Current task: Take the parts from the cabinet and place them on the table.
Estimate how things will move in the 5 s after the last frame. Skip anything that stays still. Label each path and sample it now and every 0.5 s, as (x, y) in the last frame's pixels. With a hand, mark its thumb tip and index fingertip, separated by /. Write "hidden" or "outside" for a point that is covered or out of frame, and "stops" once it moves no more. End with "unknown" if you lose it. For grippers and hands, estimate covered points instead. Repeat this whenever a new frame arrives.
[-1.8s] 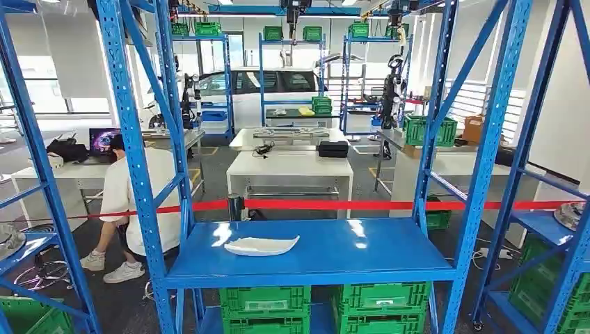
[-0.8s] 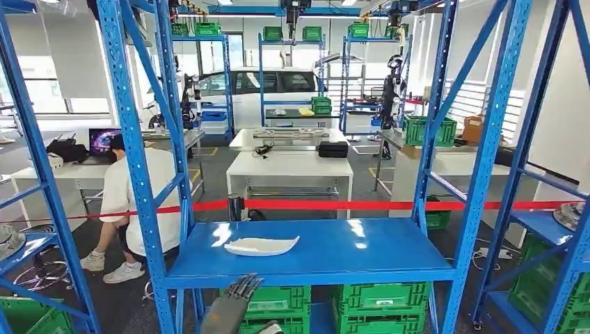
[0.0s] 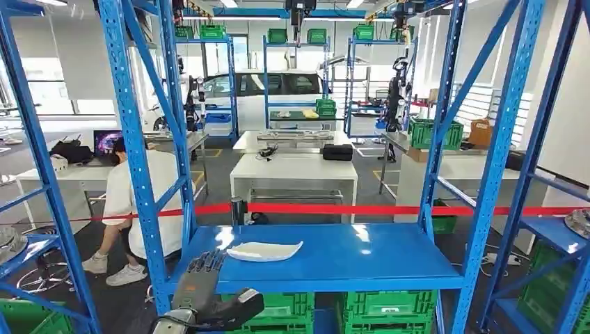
white curved plastic part: (265, 251) (263, 264) (261, 276) (261, 285) (259, 296) (255, 307) (261, 317) (261, 328) hidden hidden hidden
left robot hand: (219, 276)/(226, 251) (214, 284)/(221, 259) (209, 292)/(217, 268) (205, 293)/(213, 269) (206, 293)/(214, 269) (211, 292)/(218, 269) (214, 291)/(222, 268) (217, 292)/(225, 269) (221, 296)/(228, 274) (221, 304)/(229, 281) (220, 312)/(228, 289)

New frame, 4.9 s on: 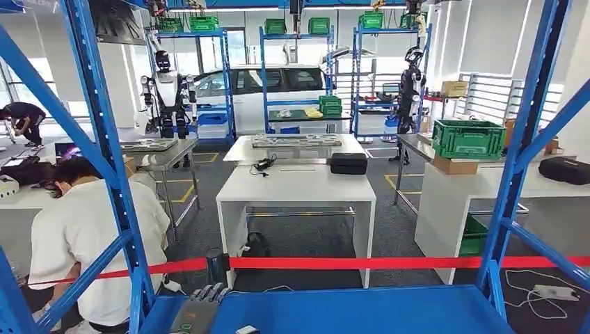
left robot hand: (220, 312)/(228, 289) outside outside outside outside (211, 333)/(217, 326) (216, 333)/(222, 330) outside outside outside outside

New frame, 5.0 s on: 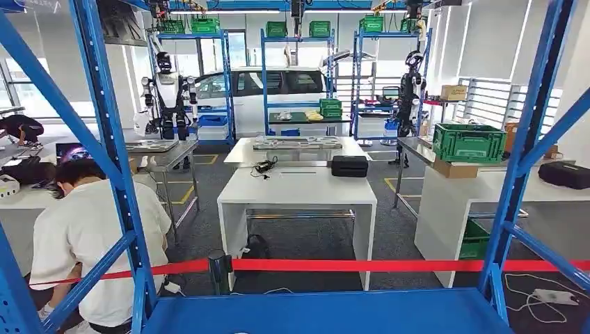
white curved plastic part: (240, 333) (240, 333) (242, 333) hidden hidden (291, 333) (291, 333) (291, 333) (266, 291) (268, 273) (266, 275)
left robot hand: outside outside outside outside outside outside outside outside (274, 291)/(277, 277) (277, 279)/(280, 266) (273, 278)/(276, 266)

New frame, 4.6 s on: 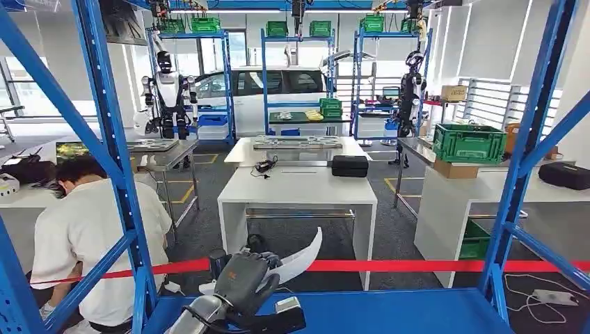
white curved plastic part: (269, 271) (265, 276) (262, 280) (261, 279) (259, 279) (261, 281) (264, 282) (265, 284) stops
left robot hand: (277, 276)/(281, 264) (272, 279)/(275, 267) (267, 281)/(269, 269) (266, 280)/(270, 268) (264, 281)/(267, 269) (265, 283)/(268, 271) stops

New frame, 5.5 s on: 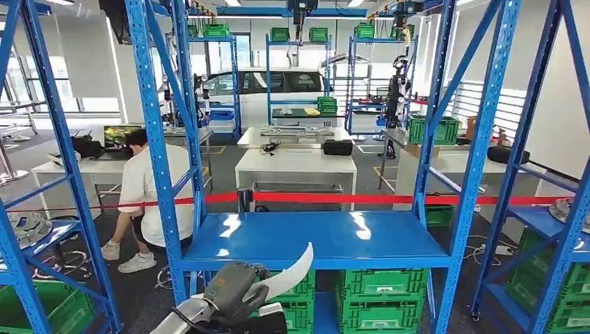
white curved plastic part: (265, 287) (269, 288) (279, 284) (284, 287) (289, 286) (293, 286) (295, 285) (295, 283) (299, 283) (300, 286) (297, 291)
left robot hand: (266, 288)/(270, 275) (271, 289)/(274, 276) (280, 286)/(284, 273) (283, 287)/(287, 274) (287, 287)/(290, 274) (290, 287)/(294, 273) (291, 287)/(295, 273) (291, 285)/(294, 271) (294, 285)/(297, 272) (294, 289)/(297, 275) (292, 293)/(295, 279)

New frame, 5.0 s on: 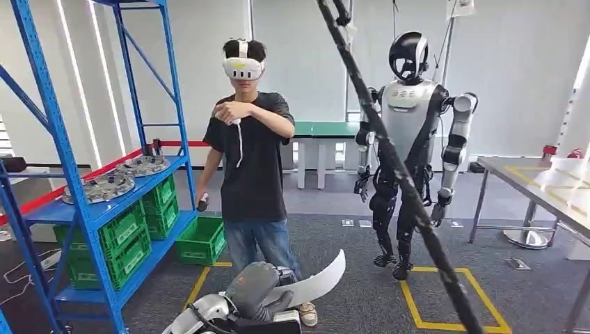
white curved plastic part: (297, 291) (300, 290) (302, 295) (305, 297) (305, 297) (304, 297) (306, 297) (307, 301) (309, 308) (321, 310) (325, 309)
left robot hand: (292, 293)/(295, 279) (295, 293)/(298, 279) (295, 298)/(299, 284) (297, 300)/(301, 285) (297, 299)/(301, 285) (297, 299)/(301, 285) (298, 298)/(303, 284) (299, 303)/(304, 289) (301, 311)/(306, 297) (312, 314)/(316, 299) (315, 310)/(320, 296)

